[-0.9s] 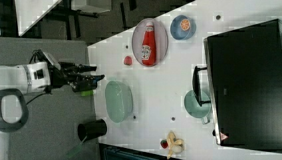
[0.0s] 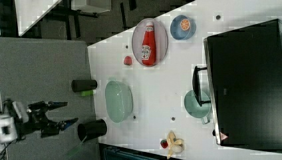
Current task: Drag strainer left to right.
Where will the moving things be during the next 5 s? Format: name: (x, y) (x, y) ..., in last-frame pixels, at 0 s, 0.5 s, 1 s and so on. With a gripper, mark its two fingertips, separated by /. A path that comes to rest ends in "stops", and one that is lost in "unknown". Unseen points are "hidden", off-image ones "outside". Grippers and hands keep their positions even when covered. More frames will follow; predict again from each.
green oval strainer: (119, 101) (119, 101) (119, 101) (119, 101) (119, 101) (122, 101) (127, 102) (137, 101) (147, 99) (155, 99) (162, 98)
black robot gripper: (67, 103)/(78, 119) (85, 106)/(88, 123) (100, 105)/(101, 120) (109, 100)/(111, 116) (117, 94)/(120, 112) (124, 92)/(127, 110) (131, 91)/(132, 110) (141, 89)/(143, 109) (154, 87)/(155, 108) (162, 85)/(163, 106) (169, 83)/(170, 105)

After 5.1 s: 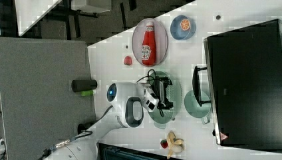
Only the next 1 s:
black robot gripper: (172, 83)/(173, 105) (151, 84)/(154, 106) (130, 86)/(136, 107)

